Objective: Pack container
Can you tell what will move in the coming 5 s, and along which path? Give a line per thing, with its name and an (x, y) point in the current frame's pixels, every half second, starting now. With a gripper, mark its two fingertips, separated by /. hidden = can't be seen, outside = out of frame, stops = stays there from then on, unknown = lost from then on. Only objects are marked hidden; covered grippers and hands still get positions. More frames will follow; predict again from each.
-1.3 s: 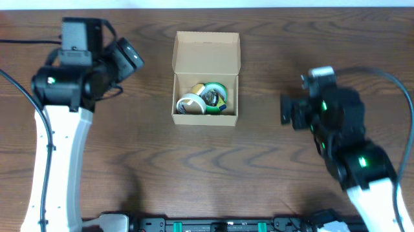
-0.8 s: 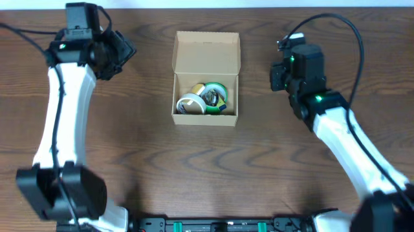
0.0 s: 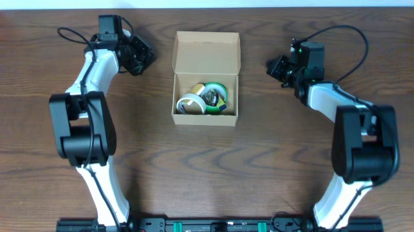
cardboard box with hinged lid: (206, 79) (206, 79) (207, 78) (206, 74) (200, 88) (197, 98) stops
robot's left gripper: (154, 57)/(155, 56) (171, 58)/(171, 58) (181, 58)/(181, 58) (180, 54)/(180, 54) (181, 56)/(181, 56) (168, 69)/(168, 68) (130, 63)/(131, 63) (121, 61)/(122, 60) (104, 67)/(136, 56) (57, 91)/(95, 73) (84, 158)/(121, 146)
robot's right gripper: (268, 62)/(268, 62) (248, 55)/(248, 55) (237, 53)/(237, 53) (232, 49)/(232, 49) (227, 50)/(227, 50) (215, 70)/(215, 70) (202, 100)/(202, 100) (197, 111)/(197, 111) (182, 109)/(208, 94) (259, 94)/(292, 81) (274, 131)/(307, 116)

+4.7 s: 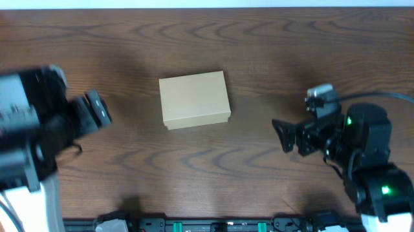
robot's left gripper: (66, 122)/(104, 106) (96, 167)/(131, 158) (91, 160)/(128, 154) (99, 150)/(134, 151) (110, 155)/(143, 158) (109, 160)/(140, 158) stops
robot's right gripper: (273, 122)/(306, 109) (274, 131)/(307, 116) (274, 131)/(307, 116) (274, 131)/(307, 116) (274, 131)/(307, 116) (274, 131)/(307, 116) (274, 132)/(306, 117) (279, 149)/(312, 136) (285, 153)/(317, 148) (285, 155)/(318, 151) (285, 155)/(318, 151)

